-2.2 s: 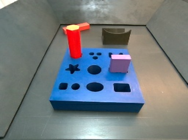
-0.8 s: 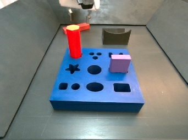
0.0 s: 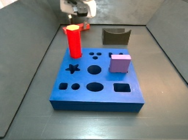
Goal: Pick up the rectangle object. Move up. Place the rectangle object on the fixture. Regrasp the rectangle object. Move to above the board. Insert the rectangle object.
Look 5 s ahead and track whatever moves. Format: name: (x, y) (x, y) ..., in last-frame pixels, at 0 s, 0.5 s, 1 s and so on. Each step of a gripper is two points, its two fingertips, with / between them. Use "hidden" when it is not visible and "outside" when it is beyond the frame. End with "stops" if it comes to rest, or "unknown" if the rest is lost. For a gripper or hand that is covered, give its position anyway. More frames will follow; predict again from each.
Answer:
red rectangular block: (76, 28) (76, 28) (75, 28) (75, 27) (75, 21) (74, 12) hidden hidden hidden hidden hidden
gripper: (84, 29)/(72, 26) (80, 31)/(73, 29) (80, 30)/(74, 29) (80, 30)/(75, 28) (80, 24)/(74, 23) (80, 15)/(74, 14) (79, 4)/(73, 3) outside outside outside (111, 0)/(101, 1)

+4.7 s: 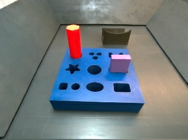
red rectangular block: hidden hidden (118, 1) (119, 6) (119, 17) (118, 27) (117, 30) stops
gripper: outside (115, 2)/(106, 4) (124, 4)/(115, 5) (124, 6)/(115, 6) (122, 24)/(114, 24) (121, 33)/(113, 33) (126, 34)/(109, 33) (129, 22)/(111, 21) (133, 10)/(112, 9) outside outside

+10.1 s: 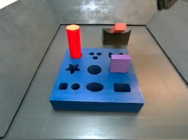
red rectangular block: (117, 30) (117, 30) (117, 30) (118, 26) (120, 14) (121, 5) hidden hidden hidden (97, 1) (95, 3)
gripper: outside (130, 10)/(110, 10) (129, 23)/(110, 23) (124, 26)/(115, 26) (126, 13)/(117, 11) outside outside outside outside outside outside

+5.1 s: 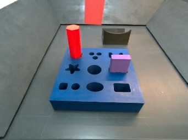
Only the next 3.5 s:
red rectangular block: (95, 4) (108, 18) (118, 32) (120, 42) (122, 52) (125, 57) (129, 60) (131, 66)
gripper: outside outside (128, 18)/(108, 17) (136, 19)/(116, 20) (130, 40)/(112, 41) (137, 46)/(119, 46) (138, 48)/(120, 48) (141, 53)/(124, 53)

